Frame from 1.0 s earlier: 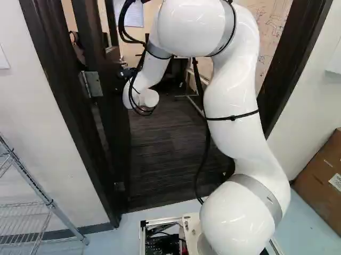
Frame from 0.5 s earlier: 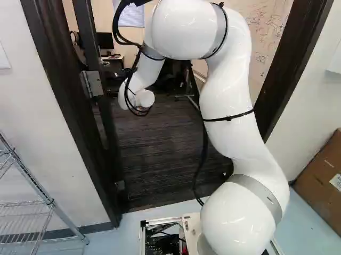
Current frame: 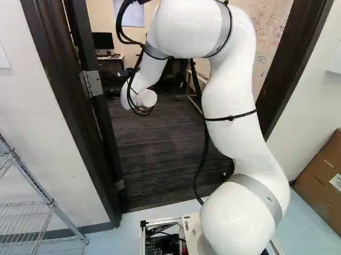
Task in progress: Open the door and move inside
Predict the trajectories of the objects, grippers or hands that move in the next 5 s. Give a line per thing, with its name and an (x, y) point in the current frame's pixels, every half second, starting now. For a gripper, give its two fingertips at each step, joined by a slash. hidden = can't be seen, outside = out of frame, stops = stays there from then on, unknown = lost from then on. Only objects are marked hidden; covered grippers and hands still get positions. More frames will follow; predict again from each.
robot's right gripper: (112, 91)/(131, 86) (120, 90)/(139, 86) (128, 90)/(146, 86) (135, 89)/(154, 86) (143, 89)/(161, 86) (151, 89)/(169, 86) (158, 88)/(176, 86) (159, 89)/(177, 87) (162, 91)/(181, 89) (166, 96)/(186, 95) (171, 104)/(193, 103)

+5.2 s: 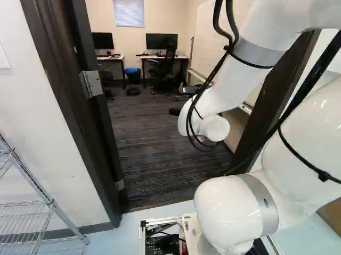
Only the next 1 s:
robot's right gripper: (173, 107)/(195, 106) (176, 113)/(198, 112) (176, 116)/(199, 114)

